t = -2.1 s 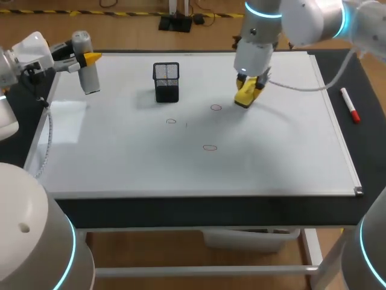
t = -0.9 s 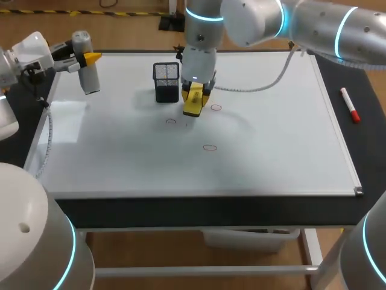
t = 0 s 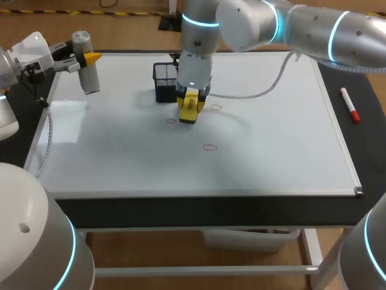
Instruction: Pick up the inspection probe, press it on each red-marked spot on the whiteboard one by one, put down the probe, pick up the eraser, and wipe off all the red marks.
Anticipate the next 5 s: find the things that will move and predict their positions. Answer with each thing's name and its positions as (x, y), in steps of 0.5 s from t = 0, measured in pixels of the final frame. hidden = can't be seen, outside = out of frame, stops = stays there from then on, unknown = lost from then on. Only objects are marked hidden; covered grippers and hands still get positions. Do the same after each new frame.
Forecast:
yellow whiteboard eraser: (190, 106) (173, 109) (163, 112) (163, 114) (165, 117) (174, 120) (178, 116) (179, 109) (181, 108) (196, 105) (227, 101)
robot's right gripper: (191, 107) (174, 109) (164, 113) (163, 115) (166, 118) (176, 121) (178, 117) (180, 109) (180, 109) (194, 103) (228, 101)

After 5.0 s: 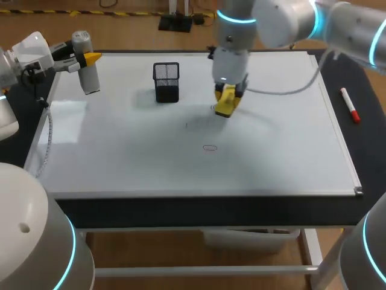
yellow whiteboard eraser: (227, 101) (264, 103) (285, 103) (289, 99) stops
gray inspection probe: (86, 63) (86, 63) (86, 63) (86, 63) (92, 66) (105, 71) (121, 79) (137, 87) (154, 91) (170, 93) (186, 90)
robot's left gripper: (90, 47) (90, 47) (90, 47) (90, 47) (94, 48) (112, 57) (128, 65) (147, 75) (163, 78) (180, 81) (196, 77)
robot's right gripper: (228, 101) (264, 103) (285, 104) (289, 100) stops

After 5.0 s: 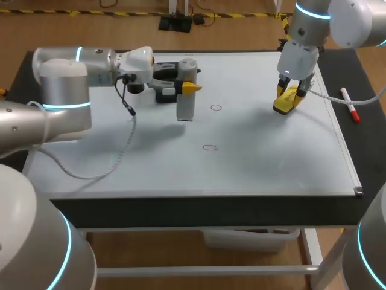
gray inspection probe: (186, 90) (197, 86) (207, 83) (211, 82) (215, 81) (218, 80) (218, 80) (218, 80) (213, 78) (196, 75) (177, 75)
robot's left gripper: (196, 77) (206, 73) (217, 70) (224, 66) (225, 67) (226, 67) (226, 68) (226, 68) (225, 64) (208, 60) (177, 63)

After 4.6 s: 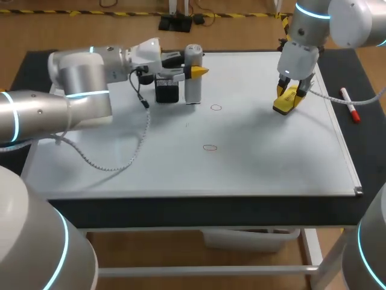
yellow whiteboard eraser: (289, 99) (289, 99) (289, 99) (289, 99) (287, 99) (272, 98) (247, 97) (223, 98) (215, 99) (211, 101) (208, 103)
gray inspection probe: (193, 74) (172, 75) (152, 75) (133, 76) (120, 76) (116, 77) stops
robot's left gripper: (202, 61) (172, 63) (155, 62) (137, 61) (124, 61) (120, 61) stops
robot's right gripper: (289, 100) (289, 100) (289, 100) (289, 100) (289, 100) (276, 98) (249, 97) (223, 99) (213, 101) (211, 103) (209, 104)

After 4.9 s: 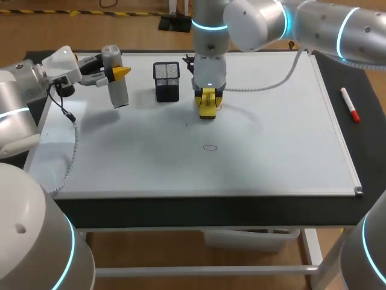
yellow whiteboard eraser: (208, 103) (209, 103) (209, 104) (216, 104) (226, 104) (244, 100) (264, 96) (285, 92) (288, 93) (292, 93) (294, 94)
gray inspection probe: (115, 77) (115, 77) (115, 77) (115, 77) (115, 77) (115, 77) (115, 77) (115, 77) (116, 77) (117, 78) (122, 85)
robot's left gripper: (120, 61) (120, 61) (120, 61) (120, 61) (120, 61) (120, 61) (120, 61) (120, 61) (120, 61) (120, 61) (127, 69)
robot's right gripper: (209, 103) (209, 105) (210, 106) (217, 105) (228, 105) (237, 99) (262, 94) (286, 93) (294, 94) stops

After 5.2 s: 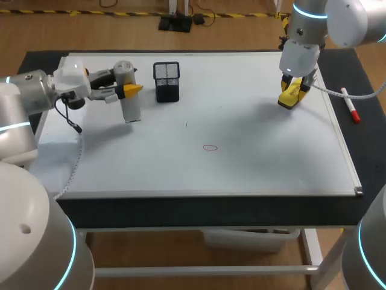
gray inspection probe: (128, 92) (146, 105) (173, 118) (188, 120) (204, 121) (207, 122) (210, 123) (210, 121) (210, 120) (201, 112) (170, 96)
robot's left gripper: (134, 77) (153, 92) (181, 106) (205, 111) (213, 110) (218, 111) (220, 112) (220, 112) (220, 112) (213, 101) (176, 82)

